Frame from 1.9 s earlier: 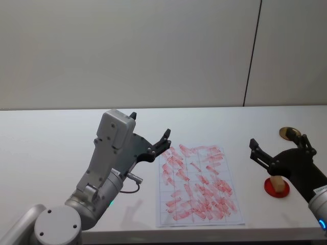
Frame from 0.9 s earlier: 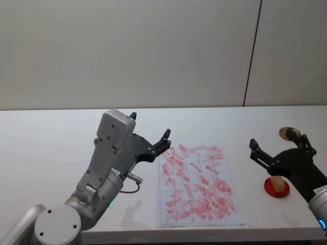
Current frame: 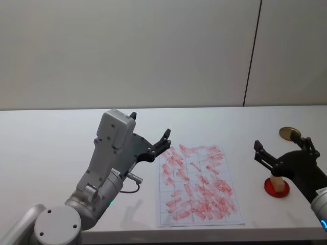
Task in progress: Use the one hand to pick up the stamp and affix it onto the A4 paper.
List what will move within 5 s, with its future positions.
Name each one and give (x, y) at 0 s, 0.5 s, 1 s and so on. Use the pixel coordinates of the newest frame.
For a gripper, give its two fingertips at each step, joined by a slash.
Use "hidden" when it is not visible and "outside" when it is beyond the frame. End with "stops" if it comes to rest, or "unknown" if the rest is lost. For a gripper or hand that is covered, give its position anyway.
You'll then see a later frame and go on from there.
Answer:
tan block stamp: (277, 182) (277, 182) (276, 182) (276, 182) (277, 182) (277, 182) (277, 182) (280, 183) (281, 168) (261, 155) (237, 151)
robot's right gripper: (255, 144)/(289, 134) (265, 154)/(298, 148) (268, 166)/(300, 163) (270, 172)/(300, 169) (266, 175)/(295, 171) (264, 177)/(281, 174) (268, 179)/(275, 178) (272, 181)/(278, 180) (273, 164)/(280, 163) (255, 147)/(262, 146) (224, 147)/(230, 145)

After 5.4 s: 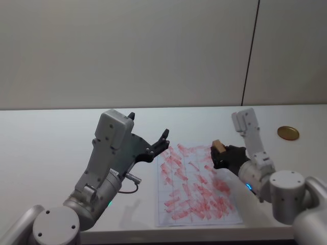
tan block stamp: (219, 151) (214, 159) (209, 166) (207, 172) (208, 172) (208, 160) (210, 131) (227, 120) (248, 132) (266, 152) (283, 173)
robot's right gripper: (212, 148)/(218, 146) (201, 158)/(207, 155) (198, 168)/(204, 166) (200, 172)/(205, 169) (202, 174)/(207, 171) (201, 162)/(207, 160) (197, 123)/(203, 121) (218, 112)/(224, 110) (248, 129)/(254, 128) (268, 154)/(274, 154) (276, 171)/(283, 171)

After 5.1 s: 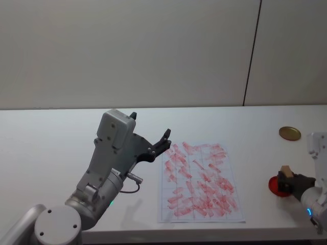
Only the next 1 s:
robot's right gripper: (277, 173)/(283, 172) (269, 170)/(285, 169) (266, 156)/(295, 154)

